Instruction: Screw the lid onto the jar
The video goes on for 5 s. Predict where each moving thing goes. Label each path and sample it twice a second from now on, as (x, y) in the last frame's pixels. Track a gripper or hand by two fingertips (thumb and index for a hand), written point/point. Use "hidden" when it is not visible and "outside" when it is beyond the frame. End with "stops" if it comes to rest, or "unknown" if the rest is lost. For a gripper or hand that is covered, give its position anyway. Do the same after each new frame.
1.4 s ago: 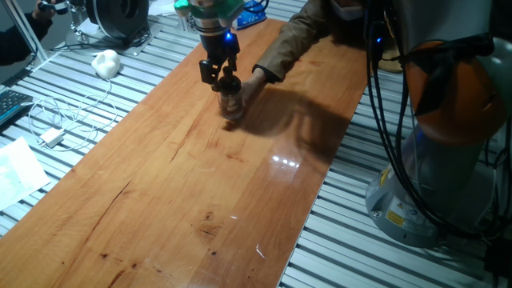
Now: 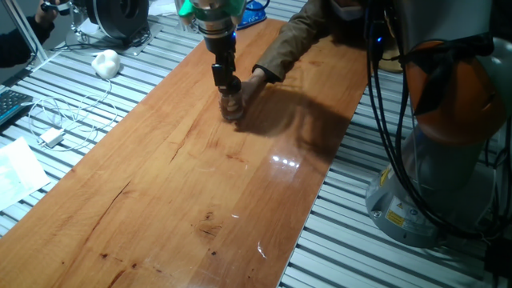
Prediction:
hand on the left: (51, 10)/(44, 5) (52, 10)/(45, 6) (53, 11)/(46, 6) (53, 11)/(46, 6) (53, 11)/(46, 6) (53, 10)/(46, 6) (53, 10)/(46, 6) (53, 10)/(46, 5) (55, 9)/(50, 4) (57, 8)/(55, 3) (60, 6)/(59, 2)
gripper: (225, 91)/(232, 70) (227, 92)/(233, 72) (229, 92)/(233, 76) (229, 92)/(233, 78) (229, 92)/(233, 78) (228, 92)/(235, 78) (227, 92)/(235, 78) (227, 92)/(235, 78) (227, 92)/(238, 79) (225, 92)/(240, 80) (225, 92)/(242, 81)

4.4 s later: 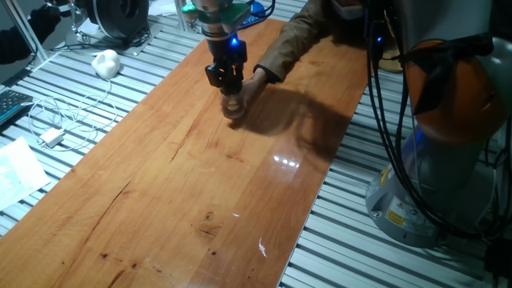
hand on the left: (57, 8)/(54, 3) (60, 6)/(58, 2) (62, 6)/(63, 2) (64, 6)/(67, 2) (63, 6)/(66, 2) (58, 8)/(55, 3) (52, 8)/(46, 3) stops
gripper: (225, 92)/(239, 80) (225, 92)/(241, 81) (224, 93)/(243, 83) (223, 93)/(246, 84) (220, 92)/(247, 80) (221, 91)/(246, 76) (219, 89)/(241, 73) (217, 89)/(234, 71) (220, 93)/(233, 73) (224, 93)/(231, 73) (230, 93)/(233, 77)

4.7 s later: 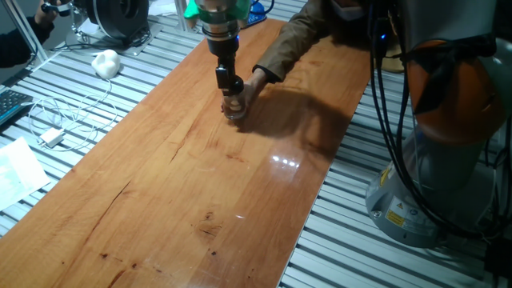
hand on the left: (53, 11)/(45, 6) (53, 11)/(45, 6) (53, 11)/(45, 6) (54, 11)/(46, 6) (54, 11)/(46, 6) (54, 11)/(46, 6) (54, 11)/(46, 6) (54, 10)/(47, 5) (56, 10)/(50, 4) (59, 9)/(54, 4) (61, 7)/(59, 3)
gripper: (226, 93)/(232, 74) (230, 93)/(233, 77) (230, 93)/(233, 79) (230, 93)/(233, 80) (230, 94)/(233, 81) (230, 95)/(233, 81) (229, 94)/(234, 81) (228, 94)/(235, 81) (229, 94)/(239, 81) (228, 94)/(241, 83) (228, 93)/(244, 83)

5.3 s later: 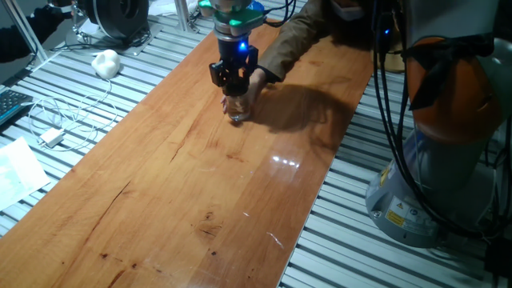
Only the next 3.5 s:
hand on the right: (250, 105)/(222, 102) (250, 103)/(224, 102) (250, 103)/(225, 103) (250, 103)/(226, 104) (251, 102)/(228, 101) (257, 95)/(240, 89) (272, 79)/(256, 79) (280, 67)/(268, 69)
hand on the left: (63, 6)/(62, 2) (65, 6)/(67, 2) (64, 6)/(67, 2) (60, 6)/(61, 2) (51, 7)/(46, 2) (42, 4)/(36, 1) (38, 4)/(32, 0) (38, 4)/(32, 0)
gripper: (227, 94)/(245, 85) (225, 94)/(246, 86) (224, 93)/(248, 85) (222, 89)/(249, 78) (219, 82)/(243, 71) (209, 76)/(229, 65) (201, 78)/(217, 69) (204, 76)/(210, 72)

